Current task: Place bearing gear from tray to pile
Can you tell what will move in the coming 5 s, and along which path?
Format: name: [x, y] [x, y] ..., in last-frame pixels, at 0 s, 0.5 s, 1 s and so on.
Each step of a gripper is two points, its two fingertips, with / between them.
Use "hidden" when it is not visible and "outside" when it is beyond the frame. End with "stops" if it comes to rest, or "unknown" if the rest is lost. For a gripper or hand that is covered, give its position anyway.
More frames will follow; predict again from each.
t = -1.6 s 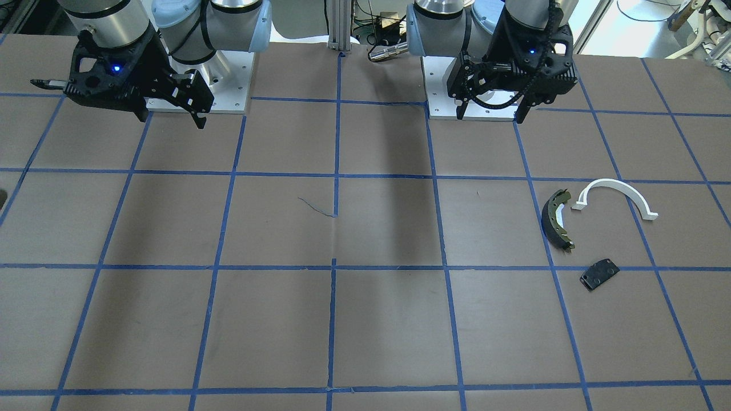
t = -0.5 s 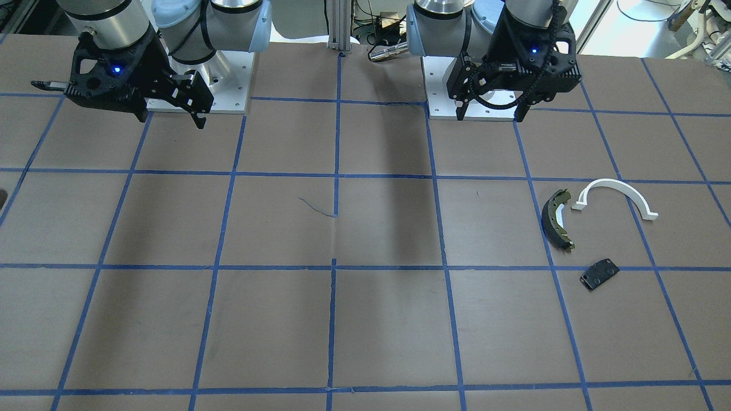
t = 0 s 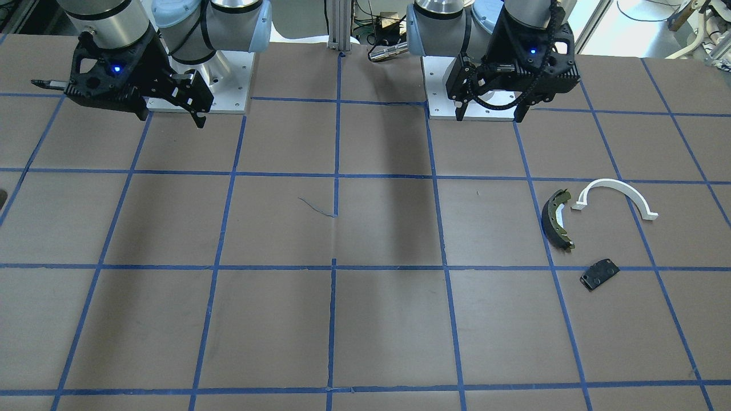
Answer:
robot's right gripper: [201, 123]/[149, 117] [190, 126]/[137, 118] [132, 135]/[78, 126] [66, 151]/[9, 150] outside outside outside outside outside outside outside

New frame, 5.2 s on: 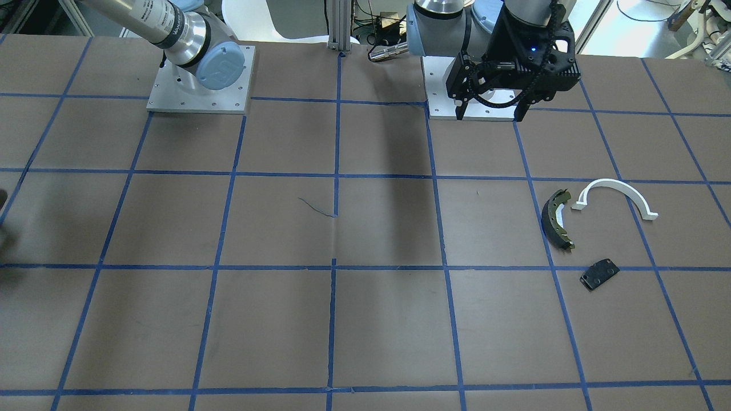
robot's left gripper: [515, 118]/[461, 116] [515, 118]/[461, 116] [515, 118]/[461, 116] [515, 118]/[461, 116] [515, 118]/[461, 116] [516, 118]/[462, 116] [516, 118]/[462, 116] [516, 118]/[462, 117] [516, 118]/[462, 117] [516, 118]/[462, 117] [509, 132]/[456, 131]
robot's right gripper: outside outside outside outside [104, 244]/[91, 248] [243, 237]/[231, 240] [324, 230]/[313, 232] [362, 220]/[353, 222] [364, 221]/[353, 224] [353, 234]/[319, 241] [266, 238]/[219, 244]

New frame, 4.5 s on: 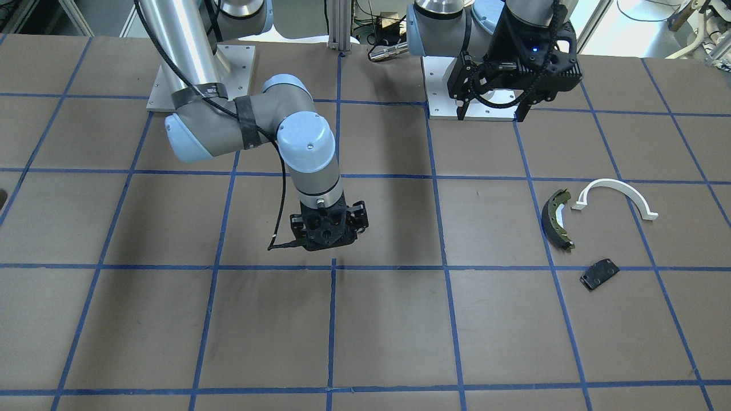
robot's left gripper: [516, 118]/[462, 117] [509, 132]/[456, 131] [458, 190]/[414, 192] [408, 213]/[368, 216] [390, 223]/[352, 226] [383, 226]/[346, 230] [374, 231]/[351, 233] [371, 236]/[361, 237] [423, 241]/[412, 241] [505, 236]/[495, 236] [577, 230]/[567, 228]
robot's right gripper: [352, 235]/[318, 241] [264, 238]/[217, 244] [128, 221]/[76, 231] [18, 198]/outside outside outside outside outside outside outside outside

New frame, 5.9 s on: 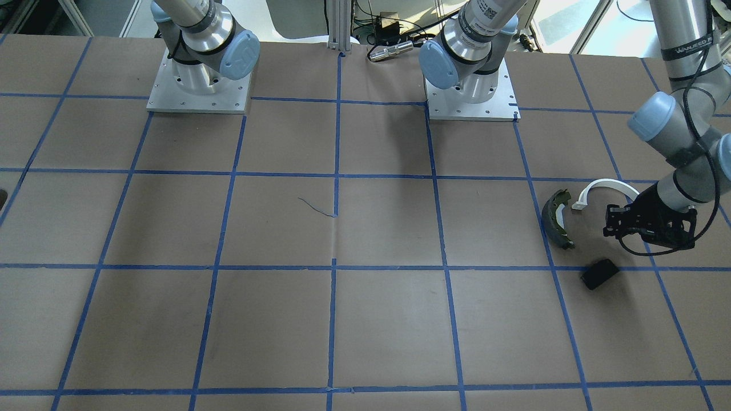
robot's left gripper: [614, 236]/[605, 234] [630, 237]/[600, 230] [637, 220]/[596, 210] [611, 182]/[565, 176] [537, 145]/[486, 144] [499, 128]/[442, 123] [498, 133]/[442, 127] [490, 147]/[436, 141] [452, 196]/[405, 194] [412, 214]/[372, 215] [391, 218]/[353, 222]
robot's right gripper: outside [108, 235]/[95, 238] [254, 239]/[242, 239] [334, 234]/[323, 234] [360, 219]/[350, 219] [370, 219]/[359, 219] [361, 229]/[325, 229] [293, 221]/[248, 218] [220, 182]/[171, 180] [179, 155]/[125, 151] [181, 153]/[124, 149]

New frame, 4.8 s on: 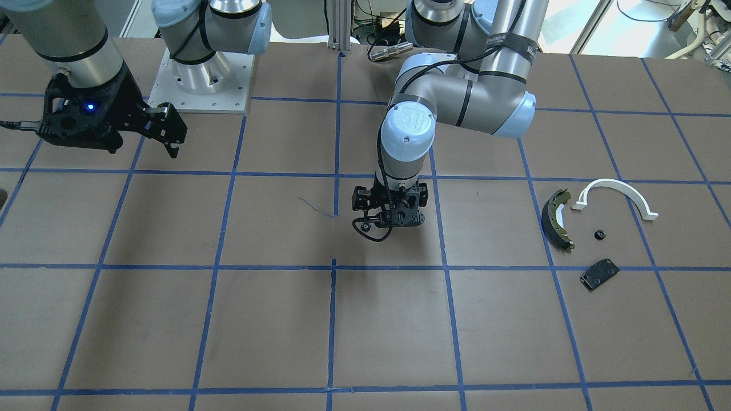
robot's left gripper: [398, 214]/[359, 217] [389, 224]/[351, 228] [385, 230]/[352, 233] [372, 230]/[360, 232] [375, 233]/[362, 234] [429, 241]/[415, 241] [506, 239]/[492, 239] [590, 230]/[577, 228] [634, 237]/[621, 234] [631, 241]/[618, 238] [641, 236]/[605, 228]
robot's right gripper: [173, 153]/[116, 149] [196, 152]/[139, 149] stops

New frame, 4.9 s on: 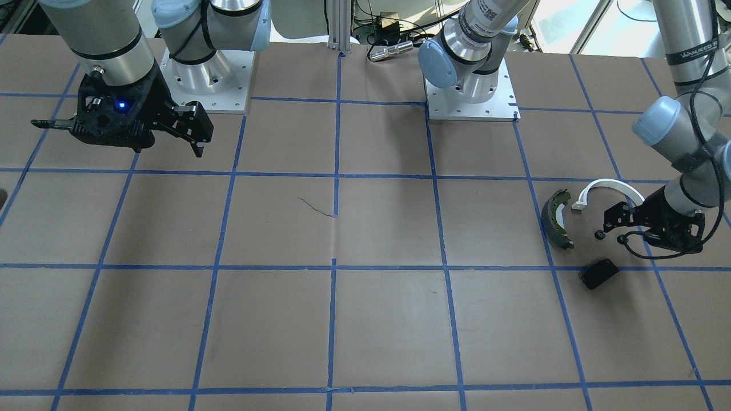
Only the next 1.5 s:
robot's left gripper: [640, 238]/[606, 231] [634, 217]/[591, 208] [577, 171]/[528, 169] [520, 132]/[466, 132]

